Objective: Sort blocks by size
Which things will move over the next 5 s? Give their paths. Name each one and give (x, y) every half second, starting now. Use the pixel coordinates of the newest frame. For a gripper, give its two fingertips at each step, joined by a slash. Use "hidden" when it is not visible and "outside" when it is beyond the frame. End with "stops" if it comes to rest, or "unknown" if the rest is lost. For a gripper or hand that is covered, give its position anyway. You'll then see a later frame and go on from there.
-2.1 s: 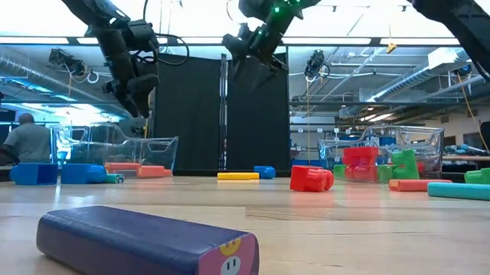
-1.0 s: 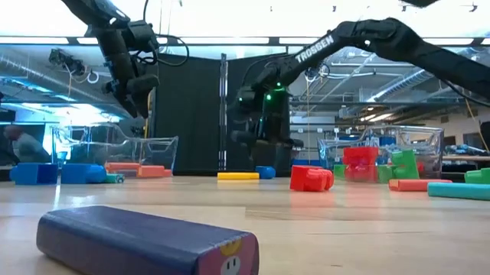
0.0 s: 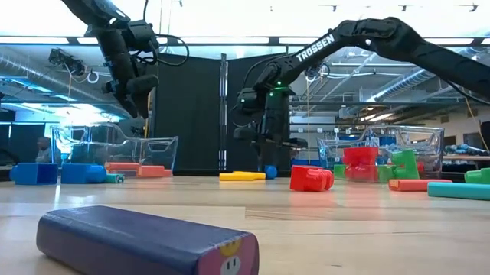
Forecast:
small blue block: (267, 172) (276, 132) (309, 41) hidden hidden hidden hidden hidden hidden hidden hidden
robot's left gripper: (136, 118)/(146, 118) (136, 118)/(146, 118) (145, 117)/(153, 116) (154, 111)/(162, 110) (166, 102)/(170, 98) (187, 82)/(189, 74) (194, 74)/(195, 64) stops
robot's right gripper: (262, 171)/(273, 173) (271, 133)/(282, 134) (304, 44)/(314, 50) outside/(454, 1) outside outside outside outside outside outside outside

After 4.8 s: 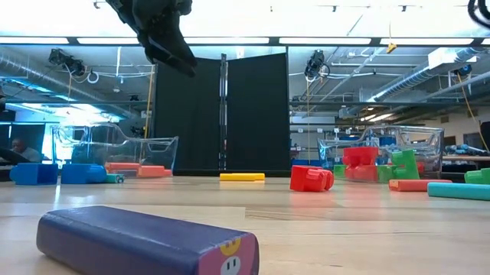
robot's left gripper: (194, 75)/(196, 66) (193, 75)/(197, 68) (193, 75)/(197, 69) (193, 75)/(197, 69) (192, 75)/(197, 69) (192, 75)/(197, 69) (193, 75)/(198, 69) (198, 69)/(204, 63) (198, 70)/(204, 63) (198, 67)/(202, 60) (174, 64)/(177, 56)
robot's right gripper: outside outside outside outside outside outside outside (486, 78)/outside outside outside outside

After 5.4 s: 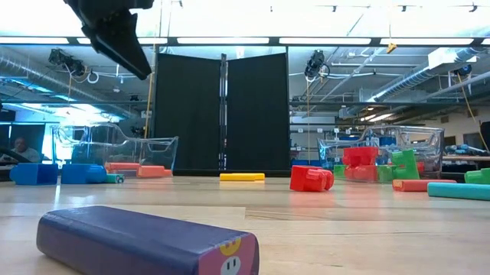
small blue block: (83, 173) (83, 173) (83, 173) (83, 173) (83, 173) (83, 173) (84, 173) (91, 174) (98, 174) stops
robot's left gripper: (147, 77)/(150, 73) (143, 79)/(147, 76) (108, 91)/(106, 90) (93, 95)/(90, 94) (72, 107)/(61, 106) (44, 139)/(19, 142) (45, 153)/(14, 157) (45, 163)/(19, 167) (57, 168)/(35, 172) (52, 168)/(34, 172) (45, 167)/(25, 171)
robot's right gripper: outside outside outside outside (455, 30)/(481, 48) (451, 31)/(477, 49) (451, 30)/(477, 48) (441, 27)/(467, 47) (440, 22)/(465, 44) (439, 14)/(462, 38) (439, 14)/(462, 38)

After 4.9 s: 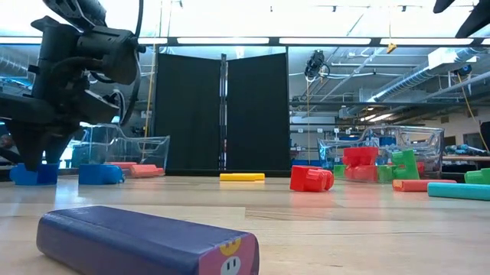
small blue block: (34, 174) (34, 174) (35, 174) (36, 174) (36, 174) (36, 174) (35, 174) (28, 175) (25, 175) (68, 148) (151, 71)
robot's left gripper: (45, 167)/(25, 171) (53, 157)/(28, 159) (46, 160)/(12, 163) (61, 157)/(25, 160) (66, 162)/(28, 165) (77, 160)/(19, 164) (63, 161)/(5, 160) (48, 164)/outside (30, 171)/(6, 169) (68, 160)/(50, 162) (144, 72)/(144, 66)
robot's right gripper: (439, 14)/(462, 38) (439, 14)/(462, 38) (435, 13)/(457, 38) (429, 12)/(449, 37) (429, 12)/(449, 37) (429, 12)/(448, 37) (429, 13)/(448, 37) (409, 25)/(430, 45) (407, 26)/(427, 46) (409, 22)/(427, 44) (410, 20)/(429, 43)

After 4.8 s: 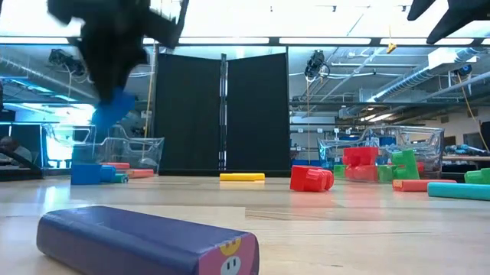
small blue block: (113, 109) (208, 14) hidden hidden hidden hidden hidden hidden hidden hidden hidden
robot's left gripper: (109, 108)/(102, 107) (200, 20)/(204, 7) outside outside outside outside outside outside outside outside outside
robot's right gripper: (412, 22)/(430, 44) (404, 13)/(420, 38) outside outside outside outside outside outside outside outside outside

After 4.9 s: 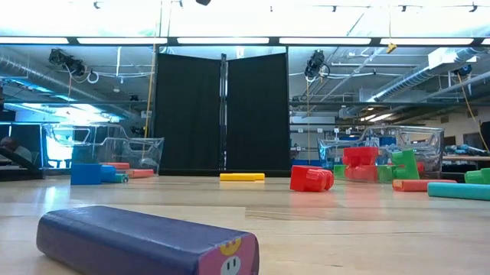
robot's left gripper: outside outside outside outside (220, 13)/outside (152, 73)/(157, 67) (145, 102)/(145, 101) (183, 99)/(188, 95) (209, 127)/(216, 123) (230, 152)/(236, 151) (228, 171)/(233, 171)
robot's right gripper: outside outside outside outside outside (411, 8)/(426, 28) (378, 15)/(392, 34) (375, 18)/(389, 36) (370, 15)/(385, 33) (364, 17)/(379, 35) (364, 18)/(379, 36)

